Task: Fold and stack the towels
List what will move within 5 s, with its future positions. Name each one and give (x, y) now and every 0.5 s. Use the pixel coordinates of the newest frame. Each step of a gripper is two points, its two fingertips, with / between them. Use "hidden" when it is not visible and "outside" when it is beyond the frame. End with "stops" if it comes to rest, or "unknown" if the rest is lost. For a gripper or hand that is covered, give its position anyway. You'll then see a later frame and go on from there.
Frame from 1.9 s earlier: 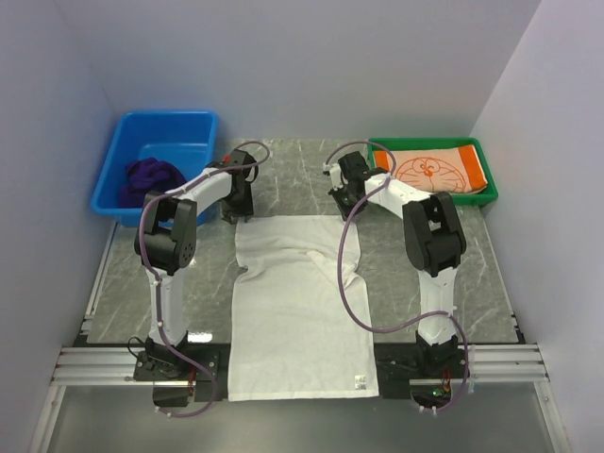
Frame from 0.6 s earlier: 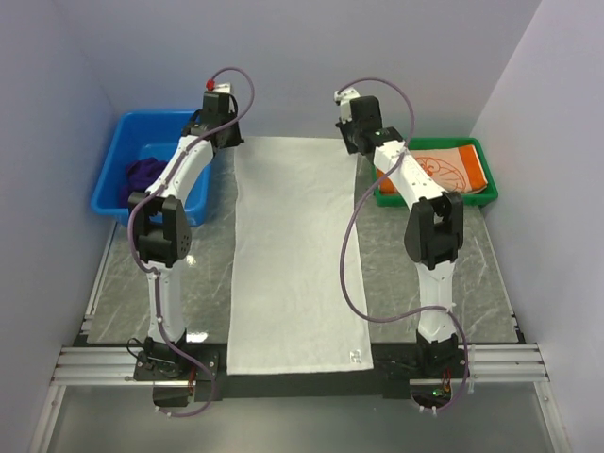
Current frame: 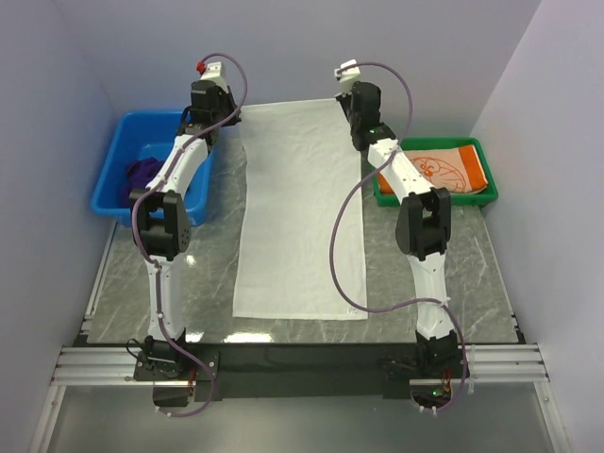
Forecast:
white towel: (301, 213) (300, 220) (300, 232) (301, 246) (301, 256) (301, 250) (301, 244) stops
robot's left gripper: (238, 111)/(238, 111) (237, 124)/(237, 124) (231, 154)/(231, 154) (228, 202)/(228, 202) (233, 273)/(233, 273) (236, 263)/(236, 263) (235, 249)/(235, 249) (237, 246)/(237, 246) (242, 259)/(242, 259) (240, 251)/(240, 251) (235, 238)/(235, 238)
robot's right gripper: (356, 99)/(356, 99) (356, 129)/(356, 129) (361, 151)/(361, 151) (367, 202)/(367, 202) (362, 261)/(362, 261) (359, 258)/(359, 258) (359, 237)/(359, 237) (363, 232)/(363, 232) (364, 236)/(364, 236) (365, 234)/(365, 234) (370, 222)/(370, 222)

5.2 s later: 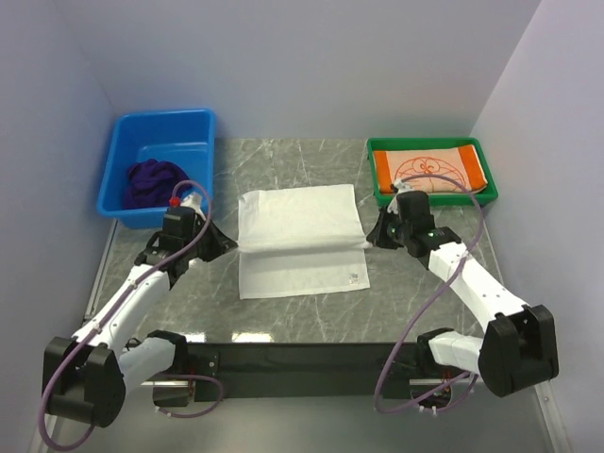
robot's left gripper: (234, 244)/(234, 244) (237, 275)/(237, 275) (237, 276)/(237, 276) (235, 263)/(235, 263) (235, 266)/(235, 266) (236, 263)/(236, 263) (235, 267)/(235, 267) (232, 289)/(241, 282) (219, 263)/(239, 249) (215, 257)/(237, 246) (242, 261)/(257, 254)
robot's right gripper: (370, 237)/(370, 237) (364, 263)/(364, 263) (364, 262)/(364, 262) (367, 252)/(367, 252) (369, 258)/(369, 258) (370, 253)/(370, 253) (372, 259)/(372, 259) (368, 272)/(376, 274) (351, 249)/(365, 250) (356, 272)/(368, 272) (351, 249)/(358, 250)

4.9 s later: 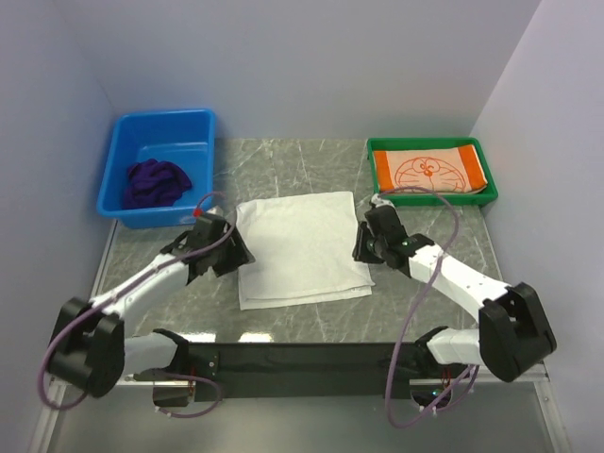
white towel: (301, 251) (302, 245) (307, 218) stops
robot's left gripper: (237, 267)/(253, 259) (256, 240)/(269, 234) (262, 212)/(279, 205) (243, 227)/(262, 216) (239, 255)/(258, 244) (240, 255)/(258, 244) (241, 256)/(257, 245) (244, 258)/(255, 251) (245, 257)/(253, 251) (247, 251)/(257, 245) (247, 256)/(254, 252)
robot's right gripper: (354, 254)/(362, 255) (342, 240)/(348, 241) (342, 209)/(349, 211) (363, 219)/(372, 225) (369, 242)/(377, 249) (365, 246)/(371, 251) stops

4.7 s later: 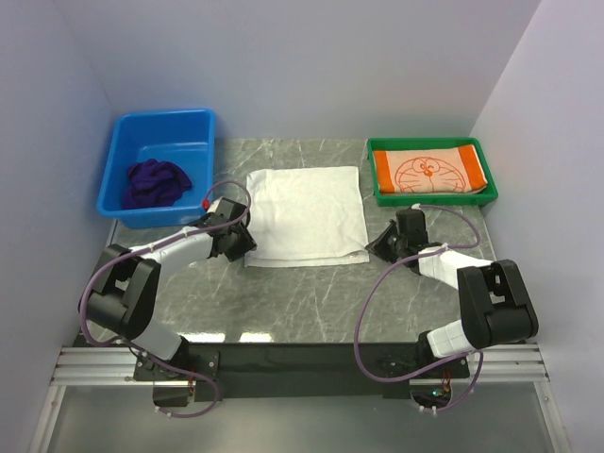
white towel: (306, 218) (306, 218) (306, 218) (306, 218) (304, 222) (302, 224) (302, 224) (302, 224) (301, 238) (299, 254) (299, 254)
robot's left gripper: (244, 254)/(254, 248) (249, 255)/(255, 252) (251, 251)/(251, 251) (249, 236)/(249, 236) (242, 249)/(242, 249) (241, 262)/(241, 261) (222, 260)/(246, 250) (249, 255)/(252, 254) (248, 283)/(251, 282) (247, 258)/(261, 252) (239, 225)/(248, 220)
robot's right gripper: (368, 247)/(368, 247) (368, 247)/(368, 247) (368, 247)/(368, 247) (371, 239)/(371, 239) (369, 253)/(369, 253) (366, 263)/(366, 263) (363, 249)/(370, 253) (351, 258)/(353, 259) (356, 274)/(359, 276) (355, 238)/(360, 240) (339, 220)/(343, 223)

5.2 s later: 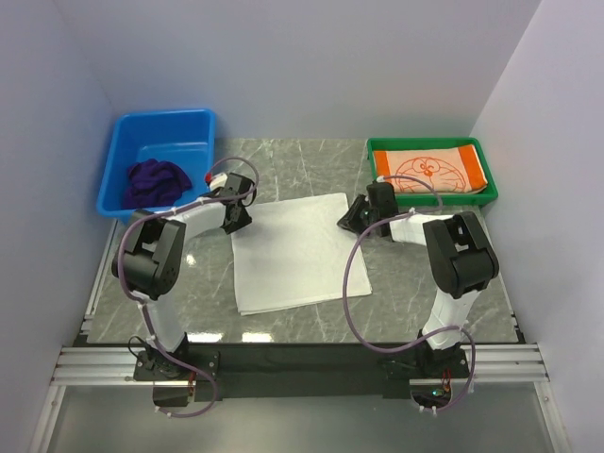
white towel: (299, 254) (304, 265) (305, 268) stops
robot's left gripper: (234, 228)/(243, 224) (236, 240)/(244, 235) (240, 221)/(249, 216) (237, 229)/(242, 225) (235, 229)/(244, 223) (226, 223)/(250, 212) (218, 200)/(248, 191) (220, 201)/(251, 199) (218, 208)/(249, 209) stops
robot's right gripper: (339, 223)/(343, 226) (355, 235)/(358, 238) (347, 211)/(350, 213) (337, 207)/(340, 209) (341, 205)/(344, 208) (351, 204)/(355, 205) (331, 220)/(336, 219) (346, 235)/(350, 234) (349, 197)/(361, 193) (349, 210)/(357, 204) (348, 214)/(355, 208)

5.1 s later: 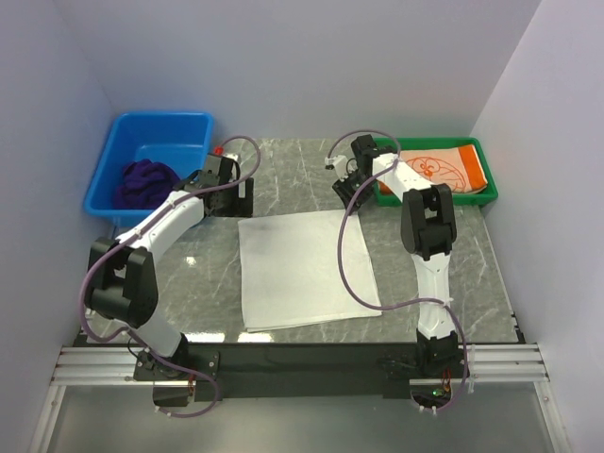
white towel: (307, 270) (307, 270) (307, 270) (306, 270) (305, 268) (302, 267) (303, 263) (305, 241) (305, 236) (305, 244) (307, 254)
robot's left gripper: (219, 213)/(250, 214) (224, 218)/(252, 219) (233, 215)/(251, 217) (232, 222)/(249, 224) (237, 222)/(244, 222) (239, 220)/(239, 221) (240, 217)/(240, 217) (244, 194)/(244, 194) (241, 185)/(241, 185) (239, 203)/(239, 203) (241, 237)/(241, 237)
robot's right gripper: (348, 214)/(355, 208) (352, 213)/(352, 213) (352, 213)/(352, 213) (352, 213)/(352, 213) (351, 213)/(351, 213) (351, 212)/(351, 212) (352, 208)/(352, 208) (357, 183)/(357, 183) (363, 182)/(363, 182) (367, 203)/(367, 203) (372, 231)/(372, 231)

